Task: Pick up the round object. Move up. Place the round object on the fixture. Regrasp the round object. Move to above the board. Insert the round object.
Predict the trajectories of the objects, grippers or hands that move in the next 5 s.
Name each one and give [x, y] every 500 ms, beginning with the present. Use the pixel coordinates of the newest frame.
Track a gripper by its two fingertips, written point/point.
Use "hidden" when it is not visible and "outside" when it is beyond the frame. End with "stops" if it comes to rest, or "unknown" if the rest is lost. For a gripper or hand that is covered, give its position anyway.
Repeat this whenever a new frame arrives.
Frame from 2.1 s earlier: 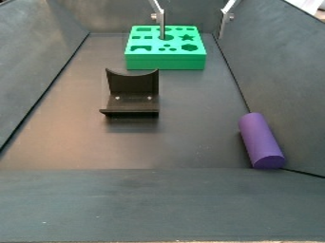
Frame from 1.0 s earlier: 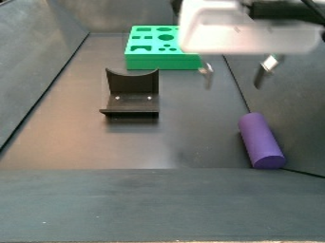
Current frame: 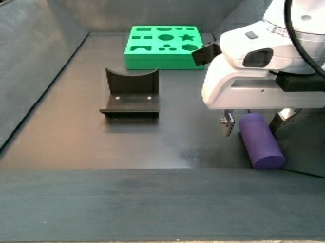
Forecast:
purple cylinder: [262, 141] [251, 141] [241, 142] [233, 141] [235, 139] [238, 135] [247, 115] [257, 92] [274, 62] [235, 41] [200, 33]
gripper: [229, 133]/[270, 132] [219, 135]/[260, 134] [204, 142]/[243, 141] [214, 141]/[232, 140] [217, 141]/[235, 140] [219, 137]/[237, 137] [225, 120]/[244, 120] [230, 100]/[252, 100] [241, 70]/[265, 70] [212, 49]/[234, 50] [183, 39]/[204, 41]

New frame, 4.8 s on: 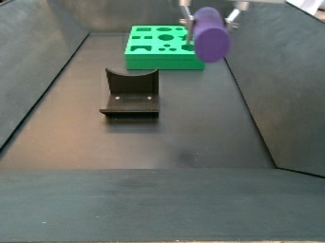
purple cylinder: [211, 35] [185, 30] [163, 26] [141, 23] [130, 29] [131, 46] [132, 76] [132, 84] stops
gripper: [193, 42]/[214, 44] [172, 37]/[192, 39] [154, 31]/[174, 33] [132, 24]/[152, 26] [119, 22]/[139, 23] [122, 41]/[140, 40] [123, 75]/[140, 74] [123, 83]/[139, 82] [112, 80]/[148, 80] [106, 54]/[146, 54] [104, 25]/[146, 24]

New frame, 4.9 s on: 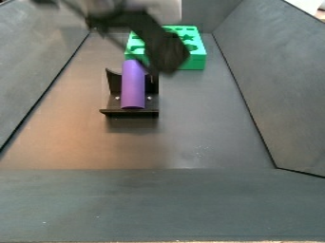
gripper: [104, 32]/[146, 31] [108, 6]/[149, 4] [107, 9]/[149, 6] [106, 11]/[149, 8] [107, 9]/[151, 7] [107, 7]/[153, 6] [109, 7]/[155, 4] [108, 11]/[154, 7] [114, 45]/[156, 41] [116, 68]/[154, 65] [116, 84]/[152, 80]

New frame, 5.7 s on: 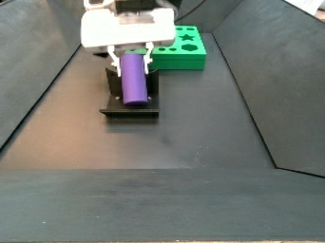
purple cylinder: [134, 79] [137, 56] [139, 28] [141, 3] hidden hidden hidden hidden hidden hidden hidden
gripper: [127, 77]/[143, 75] [128, 54]/[147, 53] [130, 26]/[149, 26] outside outside outside outside outside outside outside outside

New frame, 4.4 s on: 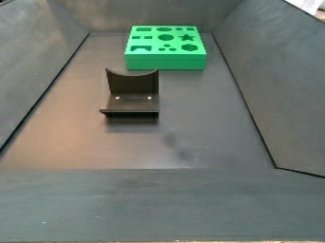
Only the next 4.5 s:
purple cylinder: hidden hidden hidden [169, 0] [167, 3] [167, 6] [167, 10] [167, 13] [167, 16] [167, 18]
gripper: outside outside outside outside outside [162, 1]/[174, 3] [163, 5]/[175, 7] [162, 6]/[174, 8] [160, 9]/[171, 11] [161, 12]/[173, 14]

